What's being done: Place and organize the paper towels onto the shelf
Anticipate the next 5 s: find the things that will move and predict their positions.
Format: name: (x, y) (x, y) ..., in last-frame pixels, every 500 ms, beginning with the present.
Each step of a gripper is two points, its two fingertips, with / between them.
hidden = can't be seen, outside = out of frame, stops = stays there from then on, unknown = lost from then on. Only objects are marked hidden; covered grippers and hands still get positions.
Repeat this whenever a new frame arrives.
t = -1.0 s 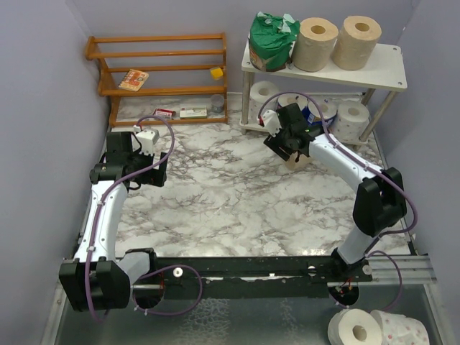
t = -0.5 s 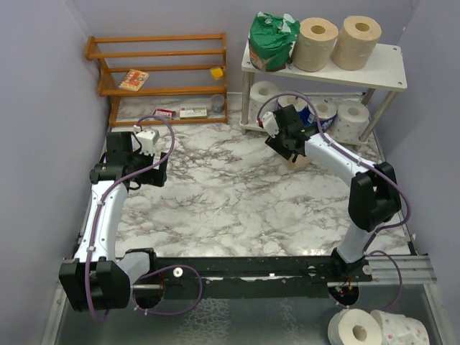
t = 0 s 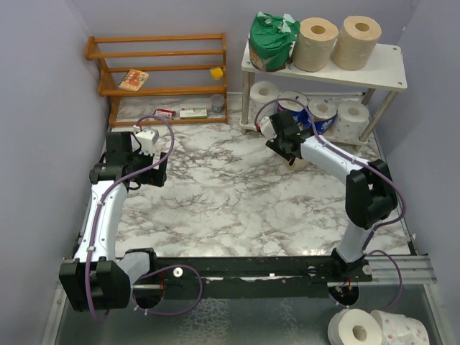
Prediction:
brown paper towel roll: (296, 155) (296, 155) (277, 157) (276, 163) (302, 120) (353, 75) (407, 25) (447, 16) (399, 29) (396, 34) (388, 50)
robot's right gripper: (288, 152)/(294, 144) (291, 148)/(292, 147) (281, 141)/(283, 140) (284, 155)/(286, 154) (314, 121)/(315, 122) (366, 93)/(367, 94) (418, 46)/(419, 48) (459, 14)/(459, 17) (414, 36)/(414, 38) (410, 41)/(410, 43) (408, 42)/(408, 48)

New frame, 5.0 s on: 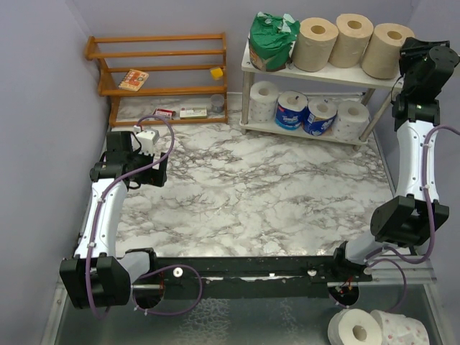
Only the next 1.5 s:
robot's right gripper: (409, 39)/(410, 47) (419, 16)/(430, 43) (345, 128)/(381, 110) (320, 165)/(340, 165)

